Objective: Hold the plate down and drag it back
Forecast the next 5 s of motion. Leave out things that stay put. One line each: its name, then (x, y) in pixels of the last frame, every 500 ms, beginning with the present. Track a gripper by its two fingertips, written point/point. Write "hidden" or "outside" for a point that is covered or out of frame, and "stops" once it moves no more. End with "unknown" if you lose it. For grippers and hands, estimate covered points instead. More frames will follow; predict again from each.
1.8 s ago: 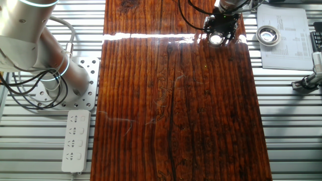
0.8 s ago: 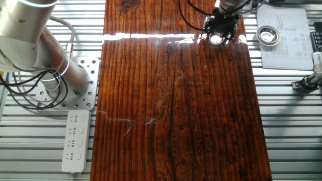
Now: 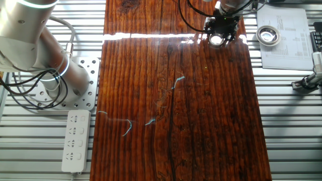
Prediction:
small steel dish: (217, 40) (217, 41) (218, 42) (218, 43) (218, 43) (218, 44) (218, 45) (218, 47) (219, 48) stops
gripper: (210, 41)/(223, 46) (211, 43)/(224, 47) (211, 44)/(224, 48) (211, 44)/(224, 48) (211, 44)/(224, 48) (212, 45)/(225, 49) (212, 47)/(225, 51) (212, 49)/(225, 53) stops

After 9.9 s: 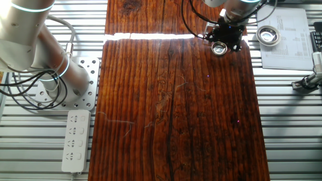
gripper: (211, 48)/(230, 55) (215, 52)/(228, 58) (221, 53)/(225, 56) (223, 56)/(223, 56) (221, 55)/(224, 59) (219, 55)/(222, 59) (219, 55)/(222, 58) (220, 56)/(220, 57) stops

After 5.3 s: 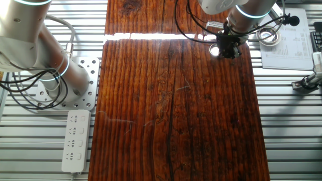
small steel dish: (217, 50) (217, 51) (217, 52) (217, 54) (217, 55) (217, 56) (217, 58) (217, 59) (217, 61) stops
gripper: (221, 58)/(221, 59) (221, 59)/(221, 60) (221, 60)/(221, 61) (221, 61)/(221, 62) (221, 63)/(222, 64) (221, 64)/(222, 65) (221, 67)/(222, 67) (222, 68)/(222, 68) (221, 69)/(222, 70) stops

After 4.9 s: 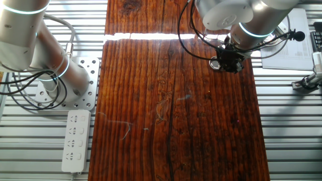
small steel dish: (217, 63) (216, 64) (217, 64) (217, 64) (217, 64) (217, 64) (217, 65) (217, 66) (218, 68) stops
gripper: (221, 71)/(222, 72) (221, 72)/(222, 73) (221, 72)/(222, 73) (221, 72)/(222, 73) (221, 73)/(222, 73) (221, 73)/(222, 73) (222, 73)/(222, 74) (222, 74)/(222, 74) (222, 76)/(223, 76) stops

